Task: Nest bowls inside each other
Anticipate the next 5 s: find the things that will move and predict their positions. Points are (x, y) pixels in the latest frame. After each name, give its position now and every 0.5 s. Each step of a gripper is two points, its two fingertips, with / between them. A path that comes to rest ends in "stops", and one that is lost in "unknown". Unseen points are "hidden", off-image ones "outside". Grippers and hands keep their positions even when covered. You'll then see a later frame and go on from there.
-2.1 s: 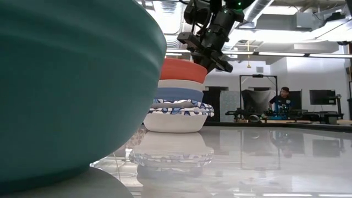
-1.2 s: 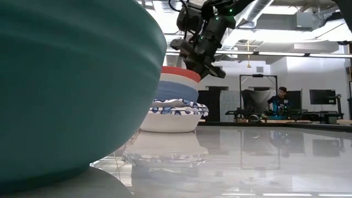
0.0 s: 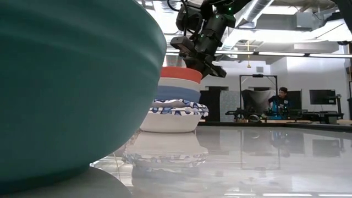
robot's left gripper: (82, 28)/(79, 18) (82, 28)/(79, 18) (82, 28)/(79, 19) (82, 29)/(78, 19) (81, 29)/(77, 19) (82, 28)/(78, 18) (84, 24)/(83, 17) (89, 18)/(92, 12) (104, 35)/(110, 28) (94, 36)/(105, 34) (91, 41)/(103, 40)
robot's right gripper: (185, 87)/(187, 89) (183, 86)/(188, 90) (178, 82)/(184, 88) (173, 65)/(179, 69) (187, 83)/(190, 85) (177, 64)/(179, 66) (173, 27)/(175, 27) outside (249, 6)/(248, 9) (241, 26)/(241, 28) (235, 42)/(235, 42)

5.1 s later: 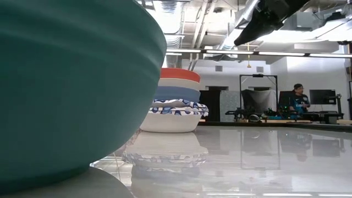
robot's left gripper: (95, 44)/(106, 43) (105, 71)/(110, 71) (98, 98)/(100, 100) (92, 110)/(92, 116) (92, 117)/(92, 118) (105, 99)/(105, 99) (126, 61)/(126, 61) (133, 51)/(133, 51) (144, 57)/(144, 57) (145, 54)/(145, 54) (145, 54)/(145, 54)
robot's right gripper: (234, 42)/(235, 43) (233, 44)/(234, 45) (234, 44)/(234, 45) (234, 44)/(234, 45) (234, 44)/(234, 45) (232, 47)/(233, 48) (225, 49)/(227, 50) (203, 27)/(205, 28) (194, 12)/(196, 13) (173, 5)/(180, 7) (169, 26)/(179, 28)

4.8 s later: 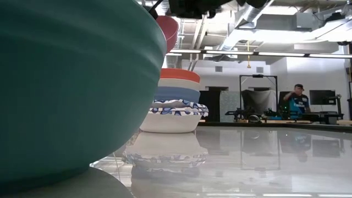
pink bowl: (158, 36) (160, 38) (163, 40) (164, 42) (163, 42) (181, 51) (228, 25) (255, 23) (245, 25) (260, 6) (269, 4)
robot's left gripper: (145, 54)/(145, 54) (146, 54)/(146, 54) (148, 55)/(148, 55) (154, 44)/(148, 53) (149, 21)/(146, 33) outside outside outside (96, 18)/(94, 8) (86, 5)/outside (85, 12)/(80, 1)
robot's right gripper: (167, 15)/(177, 17) (171, 31)/(179, 33) (176, 38)/(177, 38) (176, 41)/(176, 41) (172, 44)/(172, 44) (187, 57)/(187, 57) (231, 31)/(231, 31) (254, 39)/(254, 39) (243, 39)/(243, 40) (252, 14)/(252, 15) (248, 19)/(248, 19)

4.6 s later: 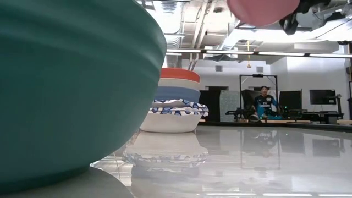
pink bowl: (263, 2) (270, 4) (277, 6) (276, 20) (273, 4) (236, 2) (203, 3) (193, 7) (188, 9) (185, 9) (181, 13)
robot's left gripper: (85, 6)/outside (86, 9)/outside (86, 5)/outside (85, 13)/(81, 3) (81, 24)/(77, 15) stops
robot's right gripper: (252, 16)/(252, 16) (250, 16)/(250, 17) (266, 20)/(266, 21) (266, 35)/(266, 35) (263, 14)/(263, 15) (233, 15)/(233, 15) (199, 6)/(199, 7) (193, 19)/(194, 20) (188, 35)/(188, 35) (187, 24)/(187, 25) (183, 28)/(184, 28)

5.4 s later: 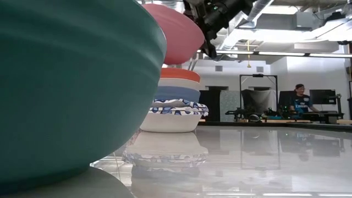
pink bowl: (172, 34) (173, 46) (175, 53) (177, 60) (175, 73) stops
robot's left gripper: (80, 27)/(75, 16) (80, 27)/(75, 16) (80, 27)/(75, 16) (80, 28)/(75, 16) (80, 29)/(75, 18) (78, 29)/(73, 16) (78, 32)/(72, 20) (76, 35)/(70, 23) (76, 35)/(70, 23) (74, 37)/(67, 24) (67, 31)/(56, 15)
robot's right gripper: (176, 50)/(176, 51) (175, 59)/(176, 60) (176, 70)/(176, 71) (180, 73)/(180, 73) (178, 71)/(180, 74) (178, 70)/(182, 75) (175, 56)/(179, 61) (180, 68)/(181, 69) (181, 72)/(181, 72) (181, 78)/(182, 78) (180, 72)/(181, 73)

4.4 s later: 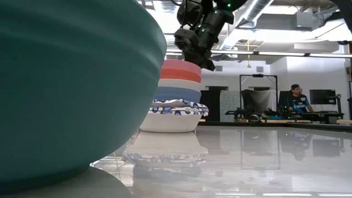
robot's left gripper: (74, 37)/(68, 24) (68, 29)/(56, 13) (67, 31)/(56, 15) (65, 30)/(53, 14) (58, 49)/(47, 32) (0, 86)/outside outside outside outside outside (6, 92)/(6, 92)
robot's right gripper: (181, 79)/(182, 80) (181, 71)/(181, 72) (180, 71)/(181, 74) (178, 69)/(183, 75) (175, 56)/(179, 63) (188, 53)/(191, 59) (189, 55)/(192, 61) (189, 56)/(191, 61) (188, 53)/(190, 59) (188, 53)/(190, 58) (189, 57)/(192, 61)

